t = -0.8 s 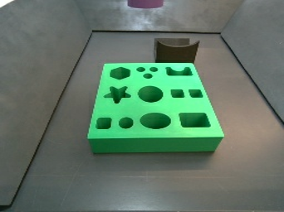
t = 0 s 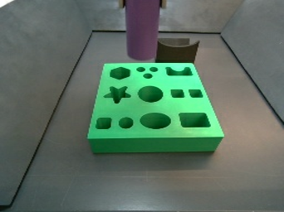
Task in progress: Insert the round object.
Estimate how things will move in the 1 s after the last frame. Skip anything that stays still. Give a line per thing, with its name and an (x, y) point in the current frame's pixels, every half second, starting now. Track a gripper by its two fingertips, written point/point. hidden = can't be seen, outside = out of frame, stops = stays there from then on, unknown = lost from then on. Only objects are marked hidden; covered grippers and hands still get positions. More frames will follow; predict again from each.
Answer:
purple cylinder: (142, 26) (140, 49) (149, 73)
robot gripper: (122, 8)/(163, 8) (122, 41)/(158, 44) (134, 66)/(166, 68)

